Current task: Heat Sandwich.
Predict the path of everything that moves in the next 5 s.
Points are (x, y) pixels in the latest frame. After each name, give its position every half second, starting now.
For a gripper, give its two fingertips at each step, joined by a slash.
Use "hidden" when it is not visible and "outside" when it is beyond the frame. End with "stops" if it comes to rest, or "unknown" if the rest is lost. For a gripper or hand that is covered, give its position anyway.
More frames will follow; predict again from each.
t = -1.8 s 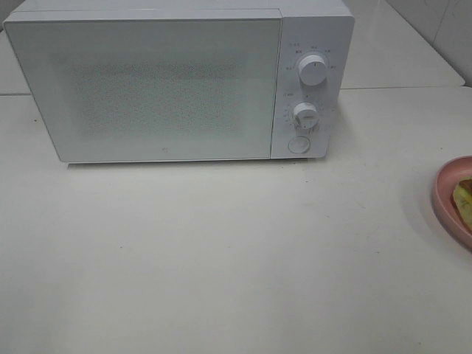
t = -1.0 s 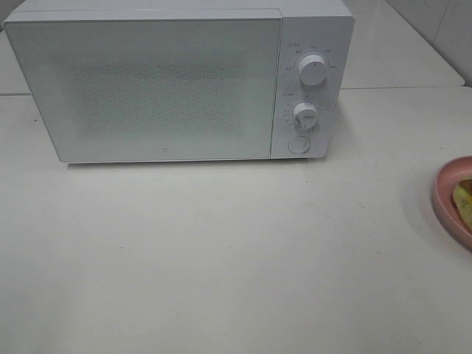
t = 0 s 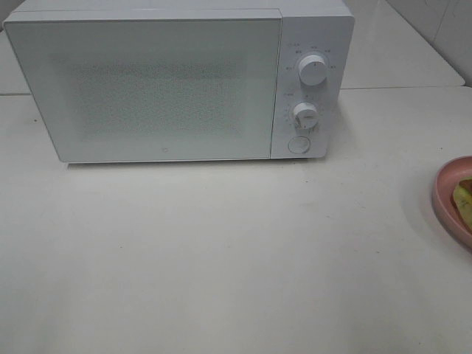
black robot gripper: outside outside (433, 119)/(440, 104) (402, 127)/(409, 106) (367, 150)/(374, 120) (330, 171)/(342, 139) (310, 188)/(323, 153) (313, 164)/(333, 160) (330, 151)/(341, 182) (335, 161)/(339, 185) (327, 166)/(328, 171)

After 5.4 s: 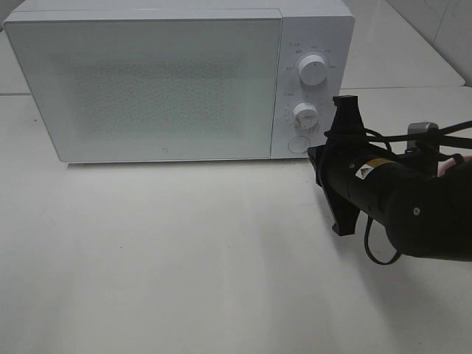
white microwave door: (153, 88) (153, 88) (153, 88) (153, 88) (143, 101) (120, 132) (96, 160) (72, 176) stops
black robot gripper: (309, 150)/(310, 155) (303, 146)/(305, 151) (298, 142)/(299, 147) (296, 141)/(297, 146) (294, 141)/(295, 145) (293, 141)/(294, 145) (292, 141)/(293, 145) (293, 142)/(293, 146) (288, 152)/(289, 156) (285, 153)/(288, 156) (324, 202)/(330, 201)

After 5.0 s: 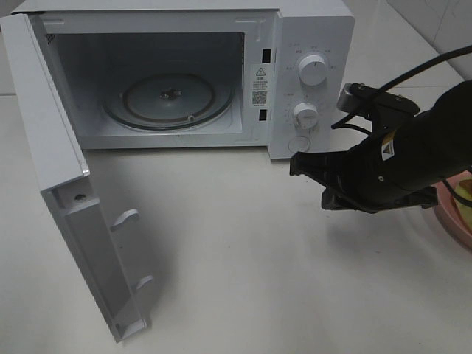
black robot gripper: (324, 202)/(330, 201) (361, 243)/(368, 240) (350, 225)/(376, 218) (395, 216)/(440, 201) (412, 219)/(465, 204) (410, 229)/(467, 216) (411, 240)/(469, 225) (431, 240)/(461, 228) (445, 236)/(455, 227) (450, 236)/(459, 228) (457, 233)/(464, 225)

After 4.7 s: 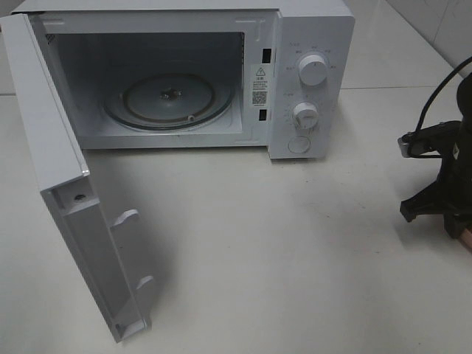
pink plate: (471, 207) (471, 196) (471, 201) (465, 205) (457, 209) (437, 207) (412, 203) (378, 195) (340, 187) (304, 180) (274, 178)
sandwich: hidden hidden hidden hidden (460, 203) (440, 201) (415, 196) (382, 187) (345, 178) (308, 171) (279, 168)
black robot gripper: (453, 237)/(461, 229) (460, 230)/(467, 222) (447, 240)/(455, 232) (437, 247)/(444, 238) (428, 254)/(434, 244) (413, 258)/(419, 246) (399, 256)/(404, 243) (384, 247)/(387, 234) (365, 238)/(367, 224) (346, 230)/(346, 216) (322, 225)/(322, 211)

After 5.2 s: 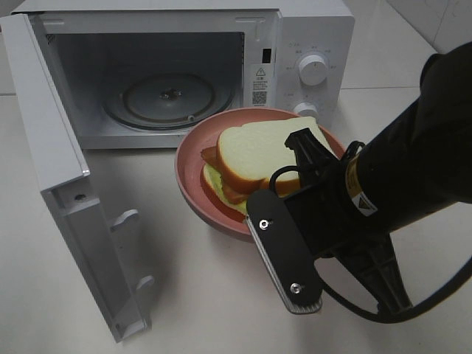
pink plate: (263, 176) (244, 180) (232, 180) (210, 160) (192, 146) (174, 136) (162, 125) (157, 113) (159, 103) (156, 97) (163, 95)
sandwich: (268, 167) (249, 170) (235, 170) (214, 150) (197, 138) (179, 129) (168, 120) (162, 108) (163, 98) (161, 92) (167, 90)
black robot gripper: (313, 222)/(313, 209) (299, 223)/(299, 210) (287, 220)/(287, 206) (261, 196)/(261, 183) (239, 178)/(239, 166) (217, 164)/(217, 153) (203, 152)/(203, 142) (190, 139)/(190, 130) (184, 129)/(184, 121) (178, 123)/(178, 115) (184, 121)/(184, 112)

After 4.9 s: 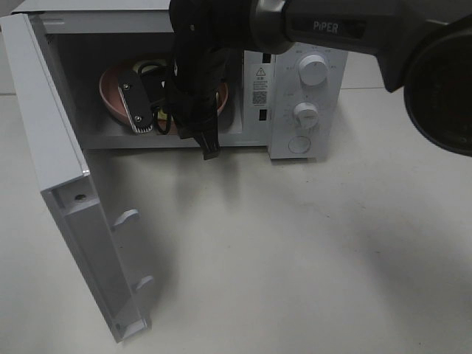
black robot gripper: (184, 120)/(184, 112) (182, 125)/(182, 112) (180, 131)/(180, 112) (181, 138)/(181, 104) (187, 141)/(187, 97) (201, 146)/(201, 97) (223, 156)/(225, 104) (251, 175)/(262, 120) (304, 223)/(333, 171) (376, 267)/(411, 219) (465, 284)/(471, 247)

